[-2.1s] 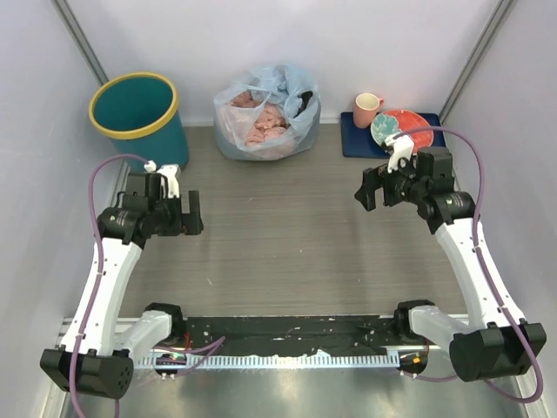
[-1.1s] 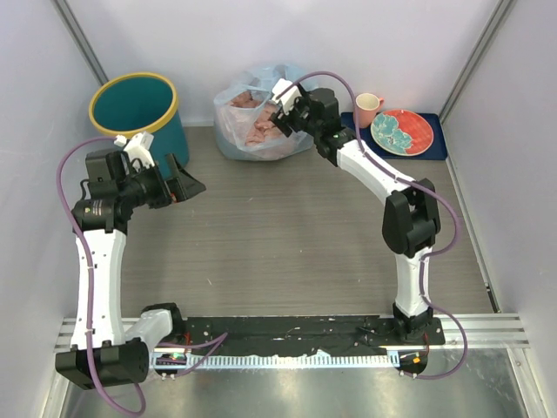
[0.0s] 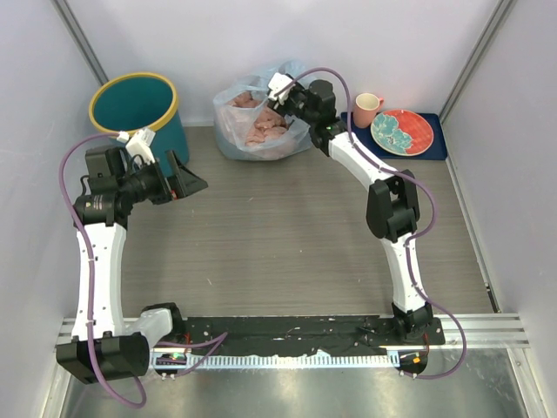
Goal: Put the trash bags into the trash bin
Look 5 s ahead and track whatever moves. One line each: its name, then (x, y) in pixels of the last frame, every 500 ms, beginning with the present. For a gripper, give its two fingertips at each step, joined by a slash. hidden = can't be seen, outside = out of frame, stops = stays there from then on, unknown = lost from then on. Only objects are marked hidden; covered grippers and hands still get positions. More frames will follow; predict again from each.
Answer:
empty light blue plastic bag: (283, 84) (283, 82) (280, 77) (272, 63) (297, 92) (303, 167) (310, 234) (337, 244) (341, 245) (337, 242) (330, 232)
robot's left gripper: (183, 189)/(206, 182) (182, 188)/(204, 180) (183, 188)/(203, 178) (185, 187)/(203, 176) (183, 181)/(203, 176) (223, 204)/(240, 213) (245, 232)/(255, 255) (294, 251)/(293, 285) (299, 227)/(308, 258) (306, 224)/(314, 246) (285, 188)/(287, 192)
robot's right gripper: (266, 97)/(275, 83) (271, 91)/(271, 91) (287, 55)/(287, 55) (290, 16)/(290, 16) (309, 26)/(309, 26) (314, 118)/(314, 118) (317, 202)/(335, 196) (329, 203)/(345, 202) (352, 223)/(370, 215) (357, 243)/(367, 239) (372, 233)/(372, 233)

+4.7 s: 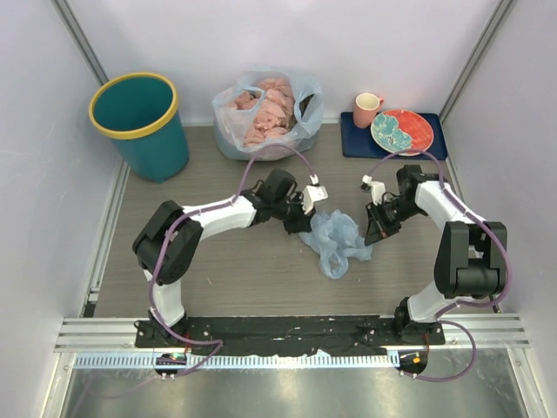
empty light blue plastic bag: (336, 241) (326, 226) (324, 221) (323, 214) (321, 210) (311, 218) (300, 221) (299, 223) (307, 223) (309, 221) (308, 217)
robot's left gripper: (309, 227)/(310, 228) (278, 192)/(287, 204) (275, 242)/(295, 246) (299, 240)/(313, 240) (264, 216)/(264, 216) (270, 220)/(270, 220) (272, 221)/(272, 221) (236, 193)/(247, 207) (239, 232)/(259, 234) (274, 237)/(292, 237) (280, 224)/(280, 224)
robot's right gripper: (367, 243)/(367, 243) (368, 223)/(368, 223) (364, 223)/(364, 223) (361, 224)/(361, 224) (385, 209)/(385, 209) (357, 194)/(375, 176) (306, 209)/(311, 197) (321, 199)/(321, 199) (324, 205)/(324, 205) stops

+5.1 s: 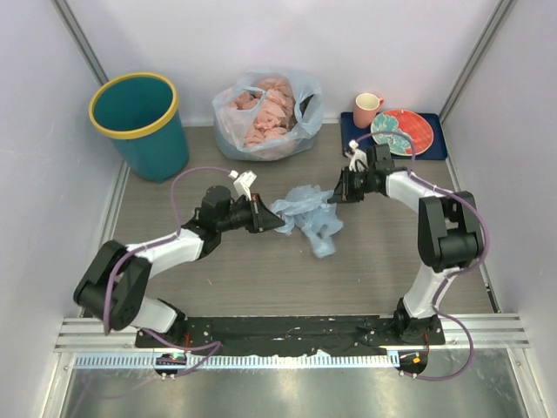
empty light blue plastic bag: (308, 216) (291, 187) (290, 195) (288, 208) (296, 168) (304, 128) (287, 97) (267, 83) (294, 181) (306, 161) (296, 104)
robot's left gripper: (283, 221)/(284, 221) (286, 227)/(286, 227) (280, 230)/(280, 230) (274, 245)/(274, 245) (268, 244)/(268, 244) (217, 140)/(217, 140) (250, 244)/(250, 244) (237, 137)/(237, 137) (262, 184)/(263, 185) (270, 224)/(270, 225) (221, 65)/(221, 66)
robot's right gripper: (329, 201)/(329, 201) (318, 155)/(334, 149) (339, 185)/(356, 189) (315, 184)/(331, 189) (320, 185)/(323, 186) (400, 112)/(400, 112) (342, 196)/(342, 196) (343, 126)/(343, 126) (339, 163)/(339, 163) (341, 197)/(341, 197) (359, 44)/(359, 44)

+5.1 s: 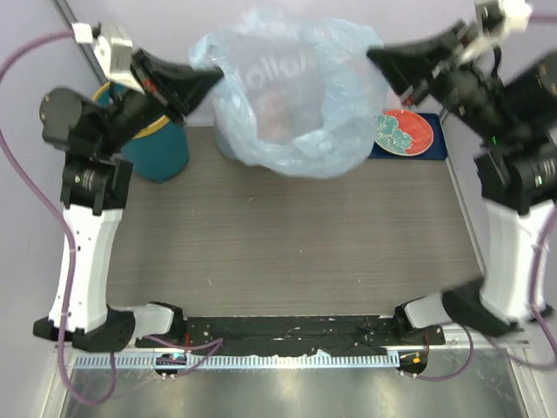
empty light blue plastic bag: (294, 96) (296, 191) (321, 170) (306, 227) (274, 200) (276, 208) (306, 200) (367, 183) (398, 183) (387, 188) (377, 193)
robot's left gripper: (225, 71)/(225, 71) (261, 264)/(261, 264) (266, 151)/(266, 152) (275, 182)/(275, 182) (284, 173)/(284, 173) (286, 171)/(286, 171) (172, 125)/(192, 128) (131, 130)/(155, 142) (136, 132)/(156, 145) (140, 128)/(159, 145) (135, 99)/(155, 118)
robot's right gripper: (365, 53)/(365, 53) (335, 231)/(335, 231) (349, 139)/(349, 139) (321, 168)/(321, 168) (287, 189)/(293, 181) (272, 188)/(274, 186) (338, 165)/(338, 165) (393, 140)/(393, 140) (402, 143)/(402, 143) (399, 147)/(399, 147) (393, 151)/(393, 151)

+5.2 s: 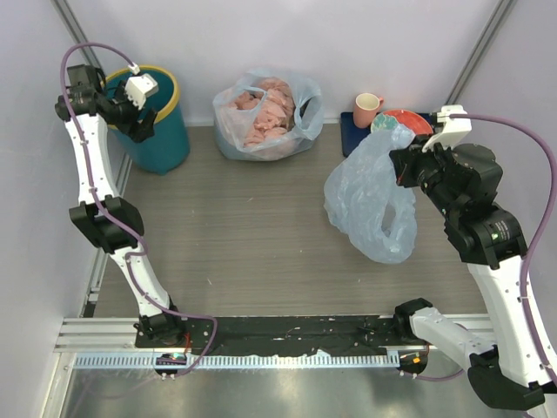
empty light blue plastic bag: (372, 195) (373, 196) (369, 197) (371, 197) (378, 196) (383, 196) (380, 198) (385, 198) (383, 198) (380, 199) (380, 208)
teal trash bin: (144, 120) (145, 120) (148, 122) (170, 143) (219, 180) (267, 210) (274, 213) stops
yellow bin rim ring: (135, 98) (137, 99) (143, 103) (163, 124) (211, 158) (263, 190) (273, 201) (273, 201) (273, 198) (273, 191) (273, 189)
robot's left gripper: (137, 116)/(154, 133) (143, 124)/(149, 136) (161, 135)/(164, 143) (175, 157)/(176, 160) (235, 204)/(235, 208) (275, 236)/(276, 241) (276, 238)/(278, 257) (275, 242)/(275, 247) (274, 240)/(274, 244) (271, 227)/(271, 231) (265, 221)/(266, 226)
robot's right gripper: (394, 152)/(394, 152) (393, 154)/(393, 154) (393, 154)/(393, 154) (393, 154)/(393, 154) (401, 153)/(401, 153) (404, 154)/(404, 154) stops

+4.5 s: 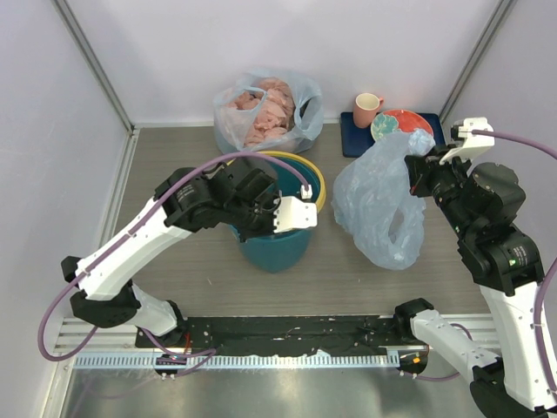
empty light blue plastic bag: (380, 199) (380, 208) (379, 218) (382, 219) (383, 219) (383, 218) (382, 211) (378, 201) (377, 198) stops
yellow bin rim ring: (273, 191) (273, 189) (272, 186) (272, 187) (272, 187) (272, 187) (271, 186) (271, 186) (221, 184) (161, 182) (144, 208)
robot's left gripper: (271, 227)/(271, 231) (265, 222)/(266, 226) (274, 216)/(274, 220) (275, 219)/(275, 223) (276, 220)/(277, 224) (276, 219)/(277, 223) (277, 218)/(278, 222) (279, 215)/(280, 219) (251, 163)/(253, 167) (197, 171)/(200, 173) (182, 224)/(184, 224)
robot's right gripper: (408, 156)/(408, 156) (406, 157)/(406, 157) (395, 175)/(395, 175) (385, 184)/(415, 178) (368, 189)/(385, 185) (334, 193)/(343, 195) (319, 191)/(328, 194) (320, 191)/(322, 192) (329, 189)/(330, 189) stops

